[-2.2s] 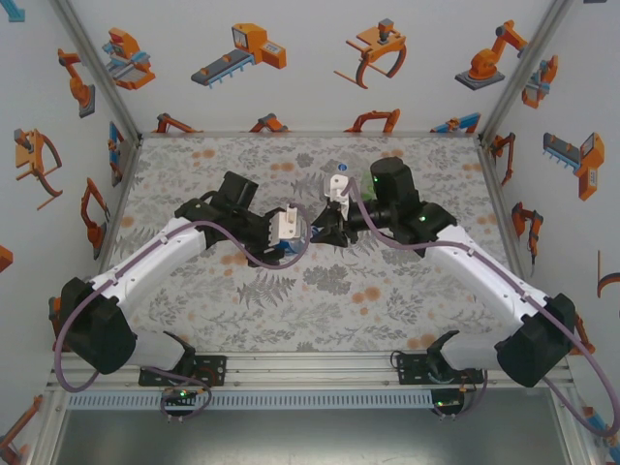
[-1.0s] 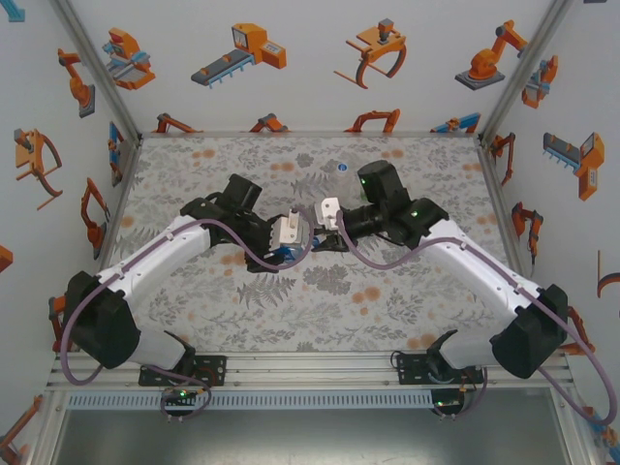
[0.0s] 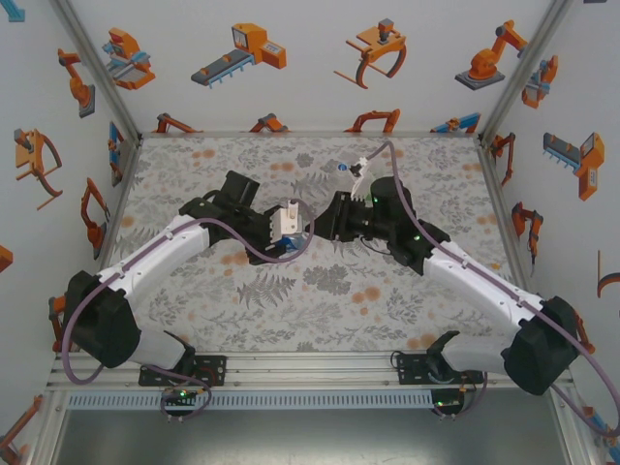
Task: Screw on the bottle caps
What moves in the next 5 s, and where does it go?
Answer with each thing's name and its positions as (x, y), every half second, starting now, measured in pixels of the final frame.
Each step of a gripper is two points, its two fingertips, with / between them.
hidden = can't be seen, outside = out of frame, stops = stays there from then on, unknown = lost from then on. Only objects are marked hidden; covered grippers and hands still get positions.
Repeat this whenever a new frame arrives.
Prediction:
clear bottle with blue label: (285, 240) (285, 236) (285, 232) (280, 221) (275, 211) (274, 209) (274, 209) (274, 211) (280, 227) (284, 237) (286, 243)
white and blue bottle cap: (309, 230) hidden hidden hidden hidden hidden (341, 264) hidden (325, 221) (321, 226) (316, 232)
robot's left gripper: (291, 234)/(292, 255) (289, 231)/(291, 252) (294, 226)/(296, 247) (287, 217)/(291, 236) (280, 202)/(287, 221) (280, 202)/(287, 222) (281, 203)/(288, 222) (281, 203)/(288, 223) (292, 219)/(295, 240) (294, 229)/(295, 251) (296, 233)/(295, 256)
robot's right gripper: (312, 210)/(320, 211) (318, 205)/(325, 211) (320, 196)/(329, 197) (334, 197)/(344, 198) (329, 247)/(338, 247) (330, 248)/(342, 248) (334, 249)/(344, 248) (331, 231)/(341, 230) (319, 210)/(326, 201) (312, 231)/(314, 217) (308, 235)/(308, 221)

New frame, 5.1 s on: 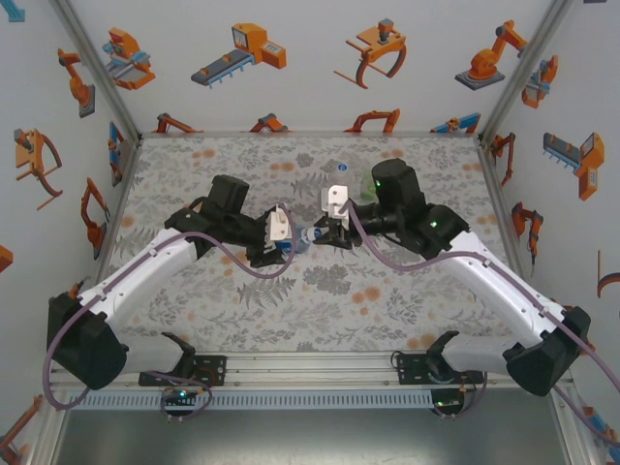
clear bottle with blue label: (287, 244) (286, 247) (285, 247) (284, 245) (286, 241) (289, 237) (291, 229) (292, 221) (293, 215) (296, 219) (301, 232)
white and blue bottle cap: (315, 233) (315, 236) (313, 239) (310, 238) (312, 233) (314, 226) (314, 216) (314, 206) (313, 198) (318, 204) (327, 221)
robot's left gripper: (296, 234)/(295, 257) (295, 237)/(294, 260) (290, 237)/(290, 259) (283, 235)/(285, 255) (289, 229)/(291, 250) (292, 228)/(294, 249) (295, 223)/(297, 243) (292, 214)/(296, 232) (295, 208)/(299, 226) (298, 211)/(301, 231) (302, 223)/(303, 244)
robot's right gripper: (307, 236)/(307, 222) (307, 243)/(305, 229) (305, 232)/(310, 223) (314, 219)/(322, 224) (315, 207)/(322, 212) (316, 199)/(322, 204) (324, 193)/(331, 198) (317, 178)/(325, 182) (318, 169)/(327, 173) (315, 164)/(332, 167) (319, 190)/(335, 177)

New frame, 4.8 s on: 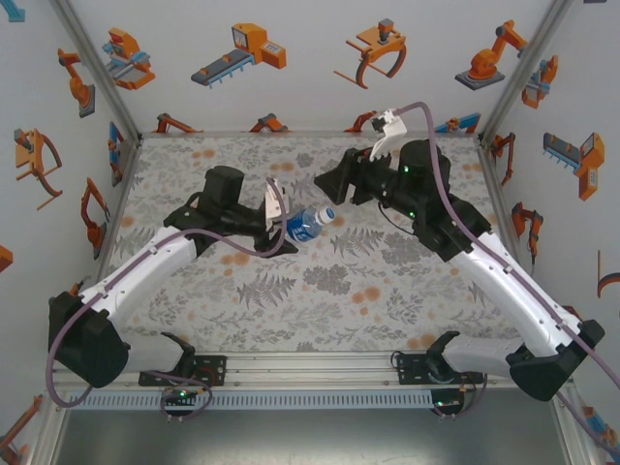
clear bottle with blue label: (301, 228) (300, 239) (301, 245) (300, 245) (296, 239) (292, 232) (297, 232) (299, 235) (300, 240) stops
white and blue bottle cap: (326, 215) (327, 231) (329, 238) (328, 237) (323, 230) (318, 224) (323, 224) (325, 227) (326, 232) stops
robot's left gripper: (303, 221)/(304, 241) (304, 232)/(302, 253) (304, 239)/(302, 260) (305, 239)/(302, 260) (302, 239)/(300, 260) (295, 226)/(297, 246) (297, 223)/(299, 244) (302, 227)/(302, 248) (304, 234)/(302, 256) (304, 237)/(301, 258) (299, 231)/(298, 252)
robot's right gripper: (323, 160)/(341, 156) (324, 229)/(331, 205) (325, 243)/(326, 219) (321, 241)/(322, 224) (318, 234)/(321, 223) (326, 203)/(333, 208) (325, 196)/(335, 202) (322, 202)/(334, 193) (324, 232)/(327, 210) (321, 234)/(321, 219) (317, 214)/(323, 207)

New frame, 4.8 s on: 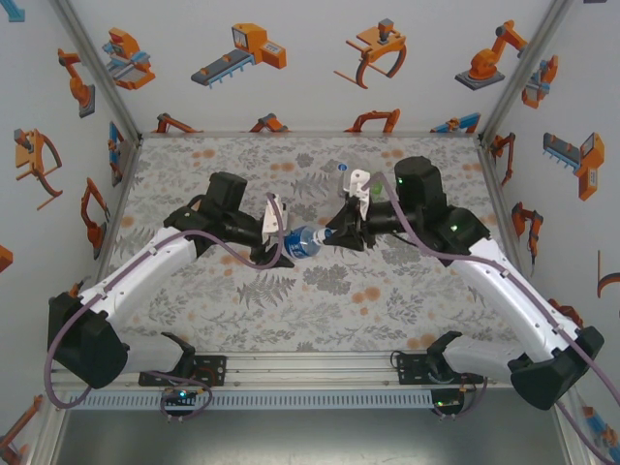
clear bottle with blue label: (299, 243) (294, 234) (295, 234) (299, 241) (301, 246) (301, 250) (298, 245) (289, 239) (291, 235) (294, 234) (292, 222)
white and blue bottle cap: (325, 235) (317, 224) (320, 225) (326, 232) (328, 238) (328, 243) (323, 238) (315, 230) (322, 230) (334, 268) (345, 281)
robot's left gripper: (303, 237)/(300, 258) (293, 226)/(295, 246) (292, 222)/(295, 243) (302, 232)/(300, 253) (306, 241)/(302, 262) (306, 245)/(301, 265) (303, 244)/(299, 264) (291, 233)/(292, 252) (295, 227)/(297, 248) stops
robot's right gripper: (319, 230)/(321, 217) (320, 200)/(327, 204) (322, 196)/(329, 202) (319, 215)/(327, 195) (327, 247)/(325, 222) (323, 249)/(320, 232) (319, 238)/(321, 226) (318, 209)/(325, 214) (315, 200)/(326, 207) (316, 196)/(326, 190) (329, 200)/(338, 194)

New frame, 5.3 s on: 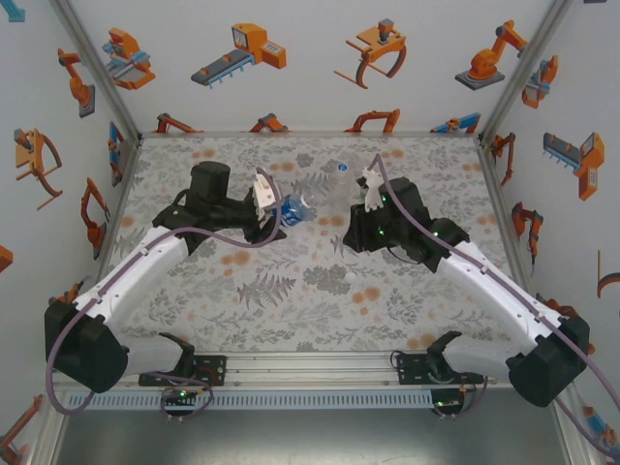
clear bottle with blue label: (290, 211) (280, 192) (276, 197) stops
robot's left gripper: (288, 206)/(293, 226) (277, 189)/(287, 205) (268, 198)/(280, 213) stops
robot's right gripper: (343, 223)/(354, 220) (347, 249)/(358, 249) (344, 256)/(356, 257) stops

